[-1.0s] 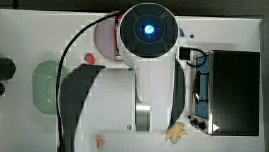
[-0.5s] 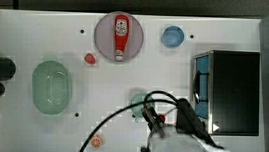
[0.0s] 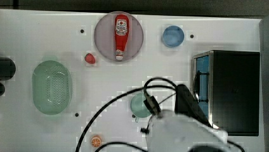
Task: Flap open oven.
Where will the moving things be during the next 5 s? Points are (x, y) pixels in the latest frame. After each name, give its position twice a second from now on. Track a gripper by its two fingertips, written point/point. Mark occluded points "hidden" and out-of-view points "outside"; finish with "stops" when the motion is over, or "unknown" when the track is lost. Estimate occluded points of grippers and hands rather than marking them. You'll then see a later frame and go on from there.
blue oven door with black handle: (202, 86) (202, 86) (202, 86) (202, 86) (202, 86) (201, 86) (199, 86) (190, 86) (181, 86) (178, 86) (178, 86)
gripper: (162, 121)/(156, 111) (175, 108)/(168, 101) (205, 95)/(197, 92) (215, 92)/(207, 91) (210, 90)/(203, 89) (208, 90)/(202, 90) (202, 89)/(195, 89) (184, 86)/(177, 86) (168, 89)/(163, 89) (162, 90)/(156, 90) (150, 78)/(145, 74)

